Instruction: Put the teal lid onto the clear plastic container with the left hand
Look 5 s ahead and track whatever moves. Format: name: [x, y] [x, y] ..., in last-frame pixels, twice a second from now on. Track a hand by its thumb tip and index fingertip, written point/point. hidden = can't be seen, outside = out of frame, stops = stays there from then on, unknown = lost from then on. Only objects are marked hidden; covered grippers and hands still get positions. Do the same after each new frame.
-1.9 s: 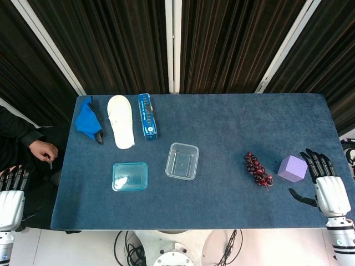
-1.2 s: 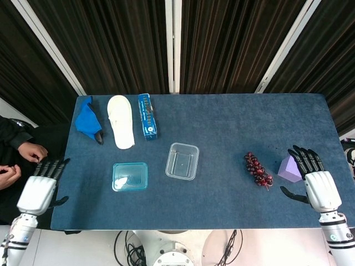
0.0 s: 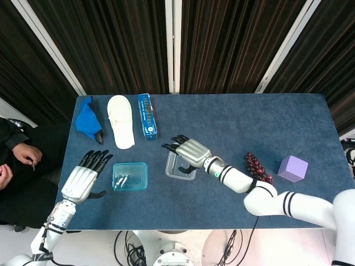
clear plastic container: [183, 161] [183, 162] [193, 164] [196, 163] [193, 160] [190, 157] stops
left robot hand: [106, 192]/[113, 155] [119, 199]/[131, 163] [134, 198]/[149, 165] [135, 196]/[150, 162] [134, 195]/[148, 161] [132, 193]/[146, 159] [130, 191]/[143, 159] [127, 193]/[138, 161] [123, 192]/[131, 161] [123, 192]/[131, 159] [124, 189]/[134, 157]
right robot hand: [179, 168]/[162, 146] [177, 161]/[162, 139] [195, 161]/[182, 138] [209, 172]/[192, 142] [198, 174]/[180, 144] [189, 171]/[172, 141] [214, 167]/[200, 132] [237, 167]/[229, 129] [242, 168]/[236, 130] [247, 170]/[243, 131] [251, 170]/[249, 130]
human hand on the right: [31, 163]/[35, 163] [31, 163]/[35, 163] [14, 160]/[17, 162] outside outside outside outside outside outside outside outside

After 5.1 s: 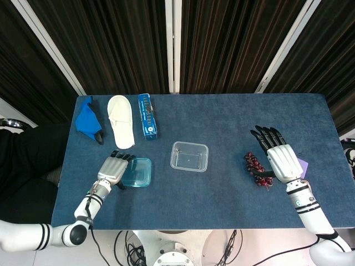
teal lid: [134, 172] [152, 159] [175, 157] [188, 157] stops
left robot hand: [124, 188]/[135, 157] [140, 175]/[154, 142] [164, 172]/[177, 140] [179, 171]/[190, 140] [184, 172]/[194, 139] [184, 171]/[194, 139] [184, 171]/[194, 139] [183, 171]/[193, 139] [183, 171]/[192, 140] [183, 171]/[194, 140] [184, 169]/[197, 136]
right robot hand: [251, 170]/[250, 130] [261, 168]/[264, 128] [266, 170]/[270, 129] [271, 170]/[276, 129] [273, 171]/[279, 130] [275, 171]/[280, 131] [276, 172]/[282, 132] [277, 172]/[283, 132] [278, 172]/[284, 132] [278, 173]/[285, 132] [273, 176]/[276, 135]

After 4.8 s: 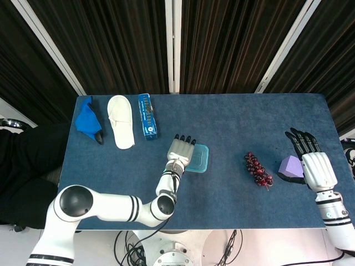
left robot hand: [184, 171]/[195, 140] [183, 167]/[200, 131] [181, 175]/[191, 143] [180, 179]/[187, 149] [177, 183]/[184, 154] [173, 188]/[181, 161] [172, 190]/[179, 164] [179, 190]/[187, 164] [189, 191]/[199, 165] [191, 191]/[201, 165] [184, 177]/[190, 147]
right robot hand: [278, 173]/[285, 132] [265, 180]/[263, 140] [270, 180]/[271, 139] [271, 180]/[274, 139] [271, 180]/[275, 139] [269, 180]/[273, 139] [268, 180]/[272, 139] [269, 180]/[274, 139] [272, 180]/[277, 139] [274, 180]/[278, 139] [276, 178]/[281, 137]

